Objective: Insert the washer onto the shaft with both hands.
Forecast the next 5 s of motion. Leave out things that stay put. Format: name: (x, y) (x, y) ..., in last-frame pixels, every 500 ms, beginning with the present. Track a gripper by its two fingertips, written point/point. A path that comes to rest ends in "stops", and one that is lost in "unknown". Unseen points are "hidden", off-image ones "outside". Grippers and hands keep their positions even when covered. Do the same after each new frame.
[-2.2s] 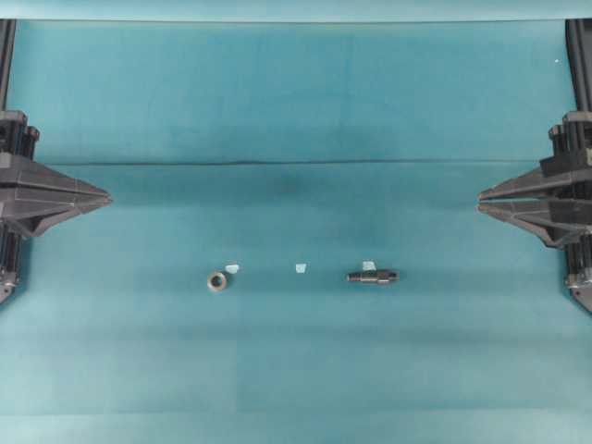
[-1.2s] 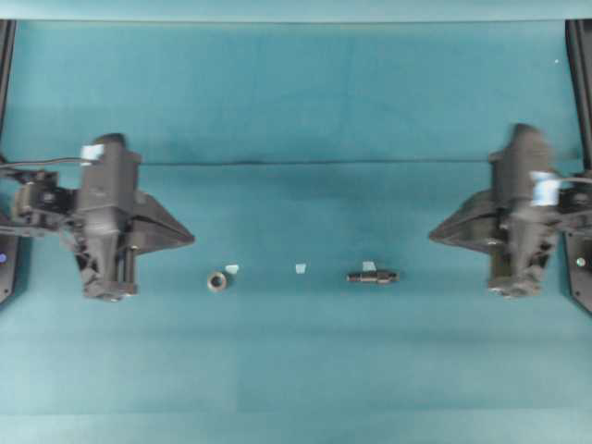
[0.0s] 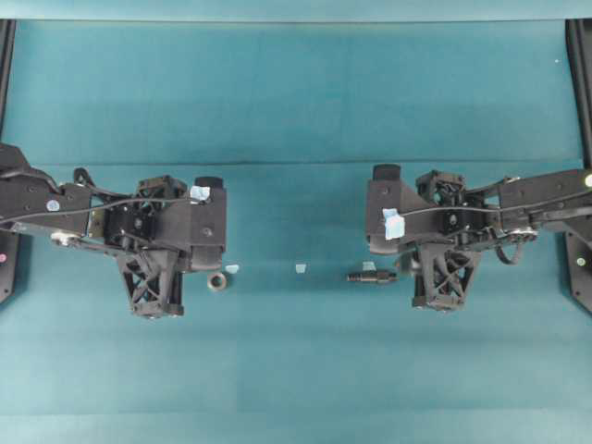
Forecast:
left gripper: (200, 253)/(200, 263) (204, 256)/(203, 279) (209, 258)/(205, 296) (215, 261)/(213, 300) (217, 262)/(217, 299) (217, 262)/(217, 299) (217, 262)/(217, 299) (217, 262)/(217, 299) (217, 262)/(217, 299) (217, 263)/(217, 297) (218, 269)/(218, 291)
right gripper: (398, 236)/(398, 267) (393, 242)/(393, 277) (388, 248)/(389, 287) (381, 254)/(382, 292) (379, 257)/(381, 295) (381, 262)/(383, 300) (383, 267)/(385, 307) (383, 266)/(386, 306) (383, 265)/(386, 304) (383, 263)/(385, 302) (382, 268)/(384, 292)

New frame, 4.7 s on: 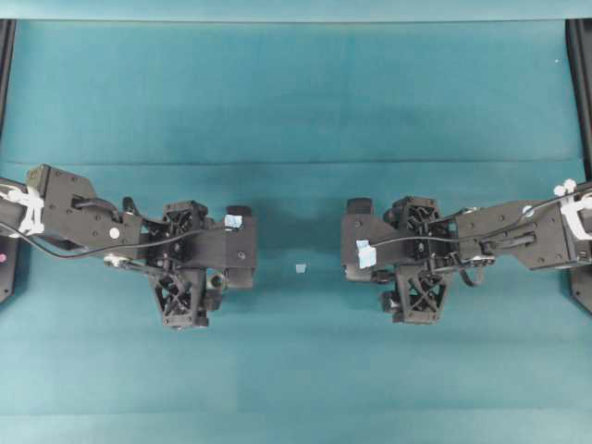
metal washer: (216, 281) hidden hidden hidden (227, 275) (230, 271) (243, 267) (258, 266) (271, 268) (283, 269) (287, 270)
dark metal shaft: (373, 277) (373, 277) (372, 276) (370, 273) (360, 269) (357, 271) (351, 279) (339, 283) (330, 284) (325, 284) (323, 283)
left gripper: (217, 264)/(217, 297) (218, 272)/(218, 288) (216, 273)/(216, 289) (214, 274)/(214, 289) (224, 269)/(223, 287) (235, 260)/(234, 281) (249, 255)/(248, 277) (265, 254)/(264, 277) (278, 256)/(277, 279) (290, 257)/(289, 280) (294, 259)/(293, 281)
right gripper: (383, 263)/(385, 301) (382, 271)/(383, 287) (381, 270)/(382, 285) (380, 267)/(381, 282) (370, 263)/(370, 278) (364, 264)/(364, 280) (356, 271)/(355, 288) (345, 275)/(343, 293) (334, 276)/(333, 294) (329, 276)/(327, 294) (326, 275)/(325, 294)

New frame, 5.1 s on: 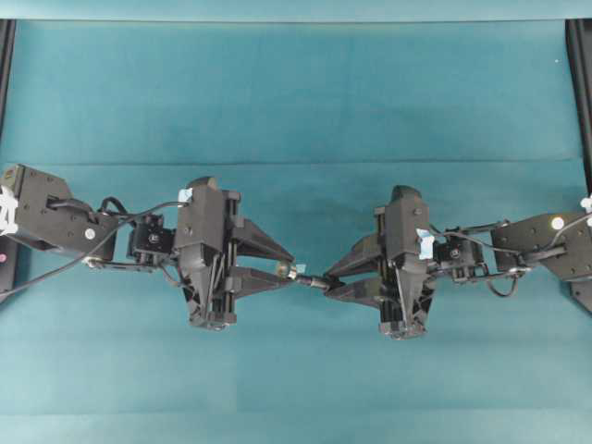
metal washer: (287, 270) (287, 272) (290, 275) (298, 278) (305, 281) (311, 281) (315, 281) stops
left gripper: (294, 259)/(293, 281) (295, 260)/(294, 283) (297, 263)/(296, 286) (303, 266)/(302, 289) (310, 269)/(309, 292) (315, 270)/(313, 292) (319, 269)/(317, 293) (320, 265)/(318, 298) (320, 261)/(319, 302) (311, 258)/(311, 306) (262, 255)/(262, 303)

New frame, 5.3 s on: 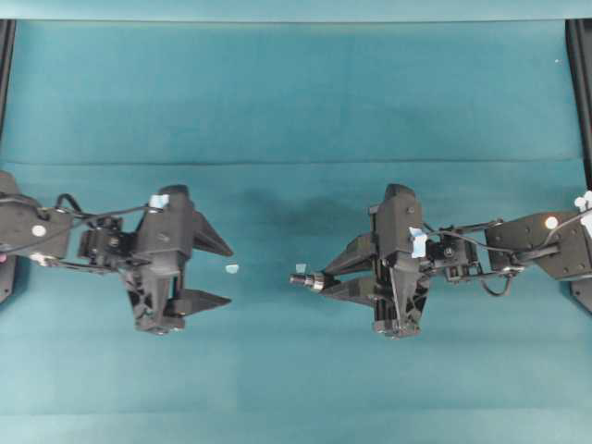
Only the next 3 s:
left gripper: (232, 253)/(231, 301) (224, 253)/(222, 300) stops

